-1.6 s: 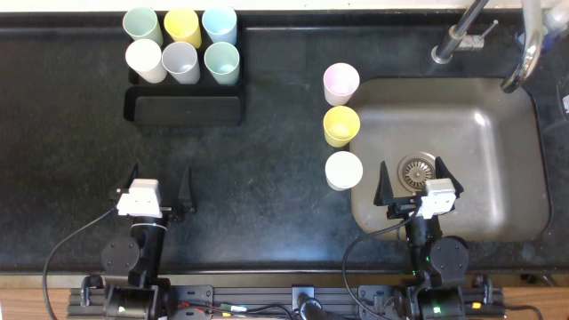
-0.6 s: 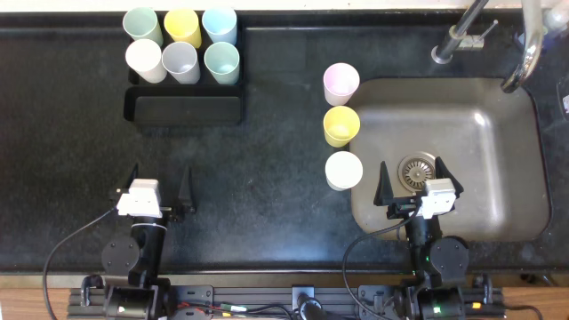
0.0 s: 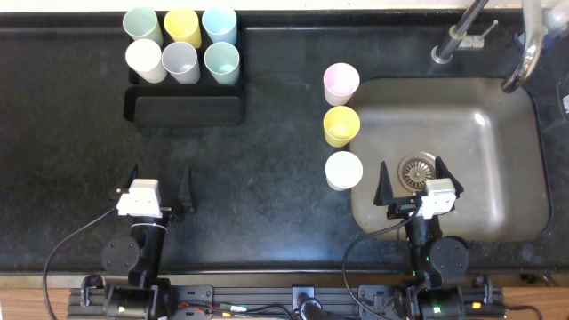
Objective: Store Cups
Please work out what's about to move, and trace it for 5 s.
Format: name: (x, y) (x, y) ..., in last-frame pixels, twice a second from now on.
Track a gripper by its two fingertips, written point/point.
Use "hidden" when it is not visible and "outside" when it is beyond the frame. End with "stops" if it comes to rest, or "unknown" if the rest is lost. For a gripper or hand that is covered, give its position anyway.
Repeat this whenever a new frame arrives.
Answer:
pink cup: (341, 84) (341, 84) (341, 84) (341, 84) (341, 84) (339, 82) (334, 79) (177, 51) (122, 67) (132, 93) (137, 95)
left gripper: (137, 163)/(188, 166) (168, 80)/(217, 89) (208, 5)/(256, 19) (291, 39)/(332, 55) (303, 65)/(338, 80) (310, 73)/(331, 82) (320, 77)/(325, 80) (161, 50)/(166, 53) (108, 67)/(112, 69) (120, 94)/(125, 97) (124, 96)/(130, 99)

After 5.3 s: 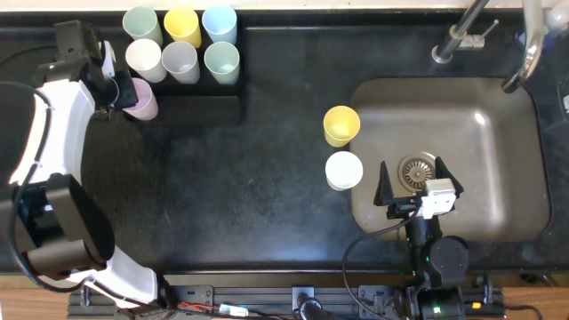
yellow cup: (341, 126) (341, 126) (341, 126) (341, 126) (300, 115) (231, 96) (161, 78) (159, 84) (173, 97) stops
left gripper: (123, 98)/(132, 102) (220, 92)/(235, 103) (317, 87)/(339, 103) (324, 106)/(339, 118) (287, 107)/(298, 115) (220, 97)/(228, 101) (153, 86)/(158, 86) (150, 93)/(155, 92) (164, 104)/(168, 104) (162, 108)/(173, 105) (147, 110)/(171, 102)

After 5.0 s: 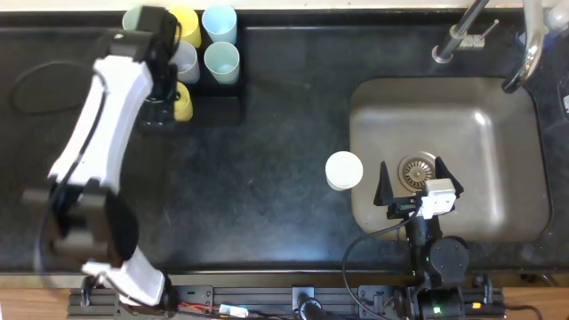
left gripper: (147, 110)/(171, 102) (87, 69)/(148, 61) (107, 129)/(169, 129) (138, 159)/(190, 164) (143, 163)/(194, 168) stops
right gripper: (383, 161)/(438, 157) (383, 161)/(438, 157) (383, 161)/(438, 157) (383, 161)/(438, 157) (383, 161)/(438, 157) (383, 161)/(439, 157) (389, 144)/(441, 132) (372, 159)/(415, 151) (362, 163)/(394, 158) (355, 162)/(375, 158) (348, 162)/(356, 159)

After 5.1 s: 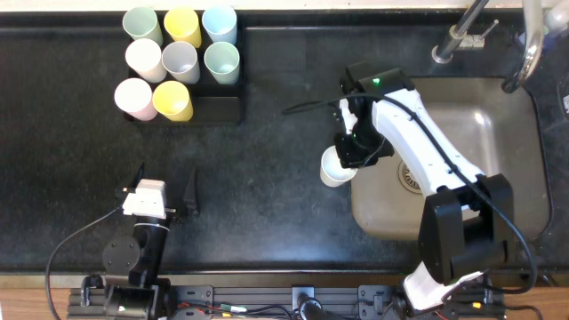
white cup: (339, 165) (291, 86) (219, 89) (221, 95) (224, 99) (224, 100) (224, 100) (220, 97) stops
right gripper: (347, 162)/(352, 159) (307, 88)/(312, 84) (234, 90)/(239, 86) (235, 95)/(240, 92) (236, 98)/(242, 94) (236, 99)/(242, 95) (236, 100)/(242, 95) (220, 101)/(245, 86) (365, 67)/(409, 53) (381, 116)/(434, 107) (397, 166)/(459, 161)

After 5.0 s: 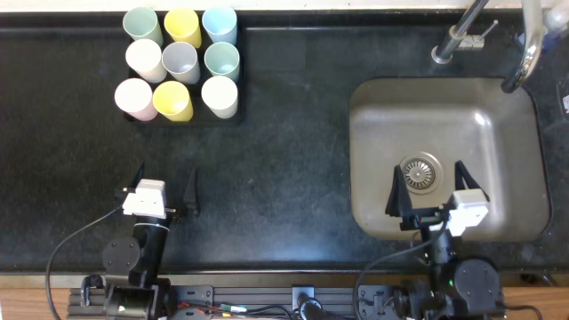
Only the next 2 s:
right gripper: (397, 166)/(459, 161) (387, 162)/(442, 159) (382, 161)/(436, 158) stops

